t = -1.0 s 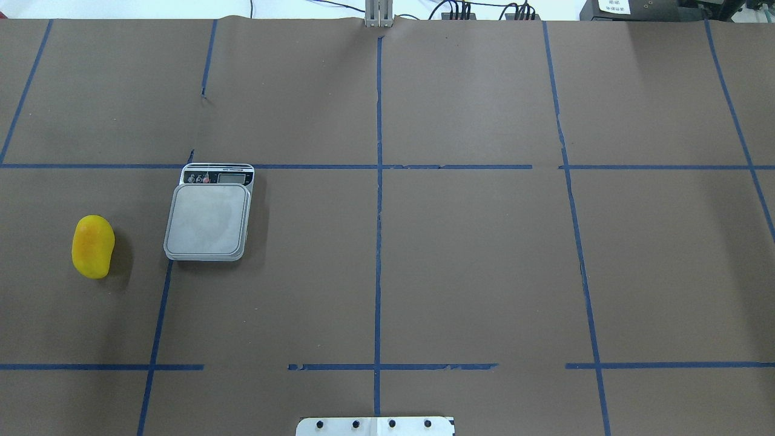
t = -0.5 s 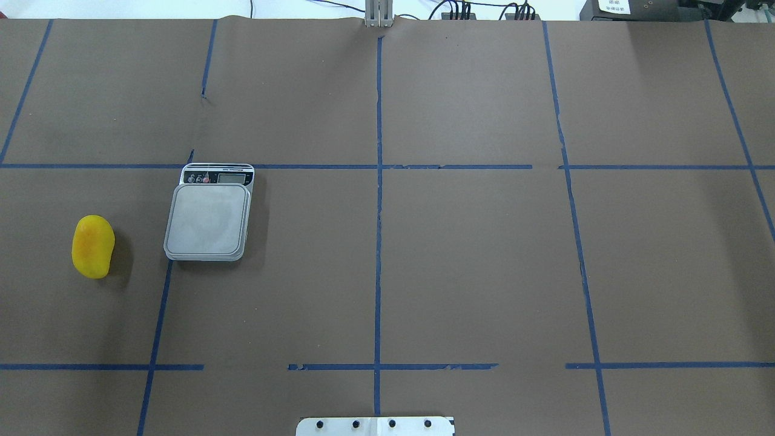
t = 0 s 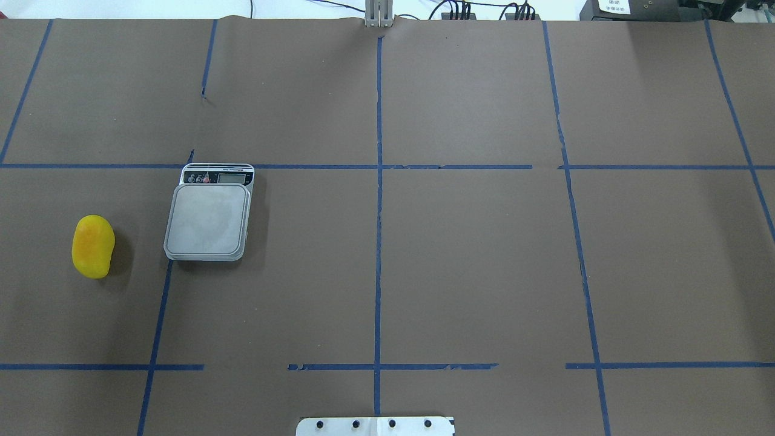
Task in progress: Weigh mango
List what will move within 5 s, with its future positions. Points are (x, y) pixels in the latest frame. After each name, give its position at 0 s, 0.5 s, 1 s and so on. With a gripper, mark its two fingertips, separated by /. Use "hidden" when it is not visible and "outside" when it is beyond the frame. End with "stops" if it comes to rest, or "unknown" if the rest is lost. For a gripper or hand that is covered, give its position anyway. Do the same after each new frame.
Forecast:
yellow mango: (93, 246) (93, 246) (93, 246) (93, 246) (93, 246) (94, 238) (95, 226) (161, 189) (190, 196) (194, 202) (198, 194)
robot's left gripper: outside outside outside/(42, 186) (43, 226)/(91, 218) (59, 243)/(105, 236) (76, 241)/(110, 236) (77, 216)/(110, 212) (148, 169)/(180, 167) (178, 187)/(208, 186) (173, 191)/(211, 191) (143, 163)/(193, 163)

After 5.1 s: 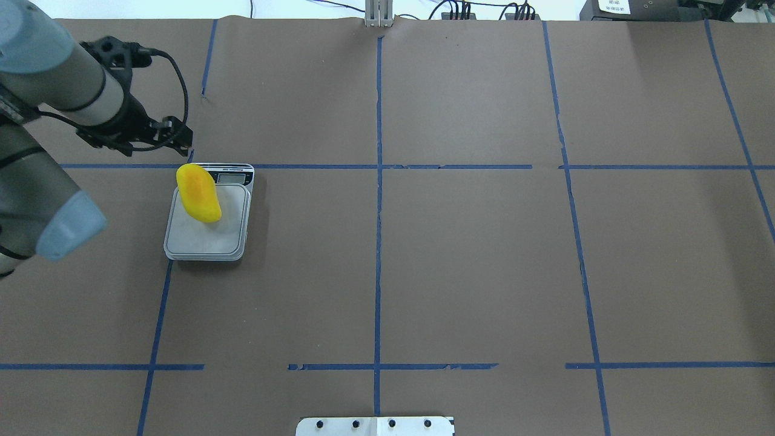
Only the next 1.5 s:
robot's left gripper: (130, 152)/(182, 152) (5, 89)/(63, 96) outside outside

